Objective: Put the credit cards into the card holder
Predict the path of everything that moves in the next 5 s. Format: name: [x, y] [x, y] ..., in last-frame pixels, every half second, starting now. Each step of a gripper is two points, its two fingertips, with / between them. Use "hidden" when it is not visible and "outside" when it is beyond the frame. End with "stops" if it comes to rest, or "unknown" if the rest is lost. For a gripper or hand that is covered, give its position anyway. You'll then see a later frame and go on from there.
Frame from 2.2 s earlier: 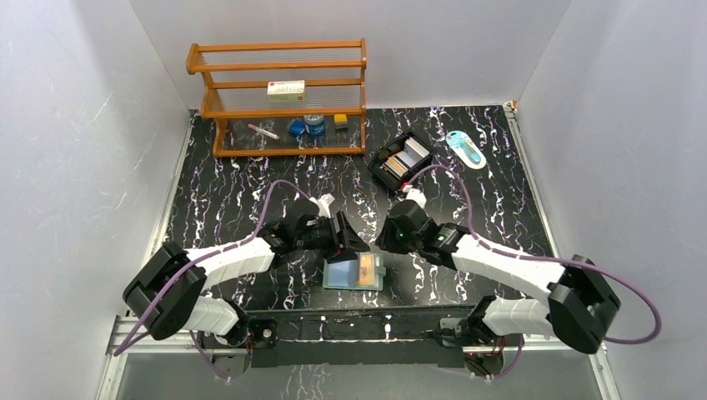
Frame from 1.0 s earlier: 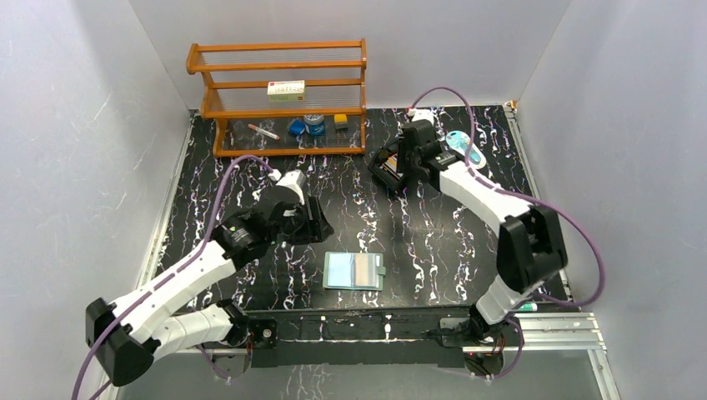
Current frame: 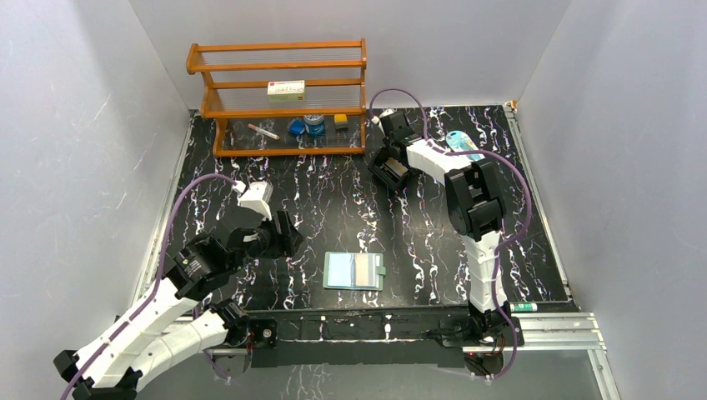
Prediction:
silver patterned credit card: hidden hidden hidden hidden hidden hidden [371, 245] [362, 265] stops
robot's left gripper: [281, 235]/[303, 235] [280, 235]/[302, 235] [280, 235]/[301, 236] [280, 235]/[301, 235] [300, 260]/[315, 259] [312, 265]/[323, 262] [320, 268]/[324, 267] [325, 275]/[326, 275] stops
robot's right gripper: [412, 155]/[421, 148] [417, 150]/[420, 148] [416, 149]/[417, 148] [412, 150]/[412, 150] [401, 151]/[401, 151] [391, 193]/[391, 193] [373, 250]/[373, 250] [366, 259]/[366, 259] [366, 265]/[366, 265] [366, 267]/[366, 267] [367, 272]/[367, 272]

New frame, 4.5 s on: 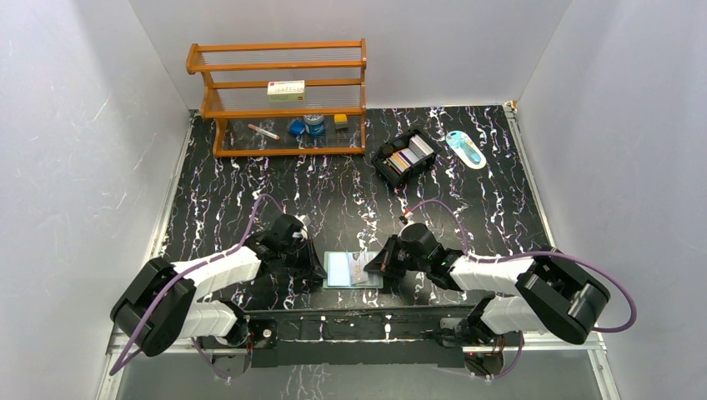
silver patterned credit card: [362, 267] [363, 268] [364, 268] [364, 269] [363, 269] [363, 269] [363, 269] [359, 268] [352, 268] [346, 269] [344, 269]
robot's right gripper: [366, 268]/[366, 268] [365, 271]/[365, 271] [365, 272]/[365, 272] [363, 269]/[363, 269] [364, 268]/[364, 268] [364, 267]/[364, 267] [362, 271]/[362, 271] [357, 267]/[362, 269] [352, 265]/[361, 267] [350, 270]/[353, 270] [348, 271]/[353, 272]

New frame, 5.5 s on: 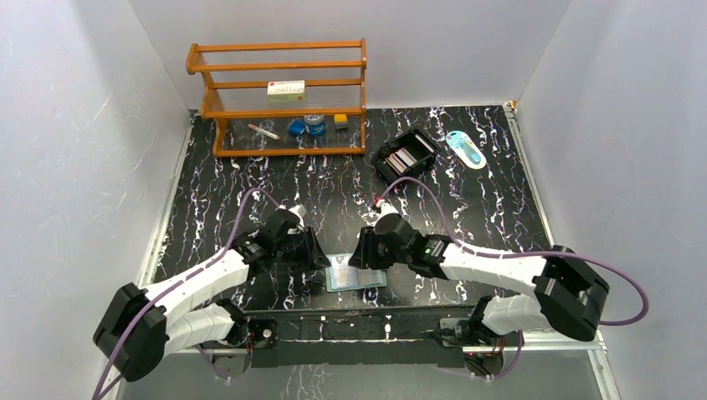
robot's left gripper: [321, 266]/[329, 264] [298, 232]/[326, 230] [286, 234]/[318, 235] stops
robot's right gripper: [350, 262]/[360, 261] [382, 182]/[400, 180] [407, 156]/[422, 150] [407, 147]/[416, 141] [401, 154]/[411, 147] [403, 157]/[410, 152] [407, 154]/[415, 149] [412, 149]/[420, 142] [413, 148]/[423, 139] [415, 147]/[422, 140] [416, 143]/[422, 137]

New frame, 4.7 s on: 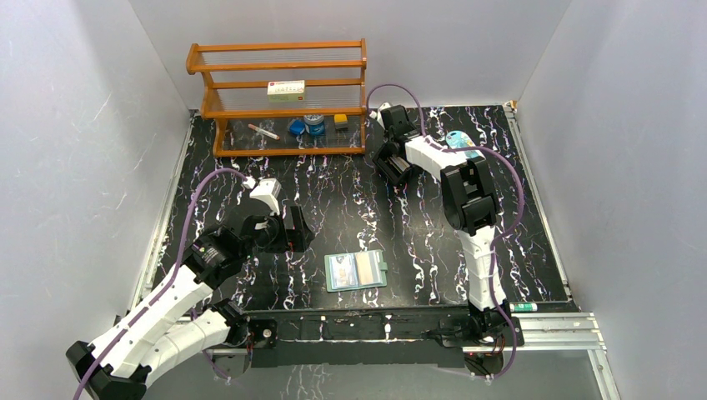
robot's right gripper: [416, 142]/[422, 137] [417, 138]/[422, 134] [418, 137]/[418, 137] [418, 139]/[418, 139] [416, 141]/[416, 141] [409, 145]/[409, 145] [407, 152]/[416, 146] [414, 145]/[424, 137] stops

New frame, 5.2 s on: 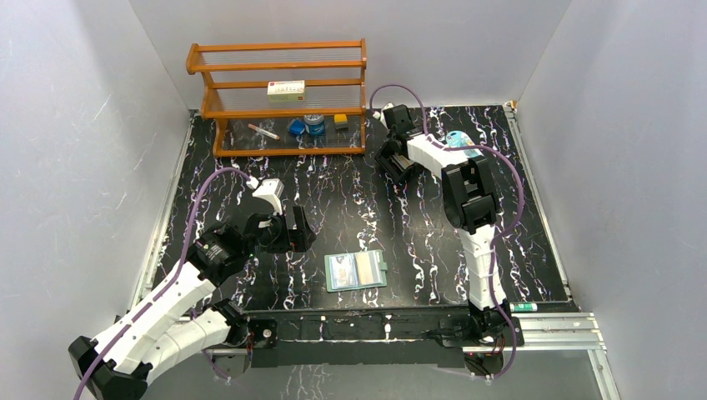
white credit card with black stripe: hidden hidden hidden hidden [398, 154] [370, 186] [356, 204] [350, 223] [343, 250] [346, 263] [345, 267]
robot's left gripper: [283, 236]/[315, 235] [283, 236]/[315, 235] [283, 236]/[315, 236] [284, 238]/[316, 237] [309, 240]/[335, 236] [337, 215]/[348, 211] [351, 206]/[353, 206] [345, 220]/[346, 220] [342, 256]/[343, 256] [344, 263]/[346, 263] [344, 268]/[345, 267]
robot's right gripper: [421, 142]/[423, 141] [421, 141]/[421, 141] [422, 141]/[422, 141] [418, 141]/[418, 141] [394, 153]/[394, 153] [368, 189]/[368, 189] [362, 196]/[362, 196] [366, 210]/[370, 213] [376, 247]/[384, 249] [374, 262]/[383, 263] [372, 264]/[380, 265]

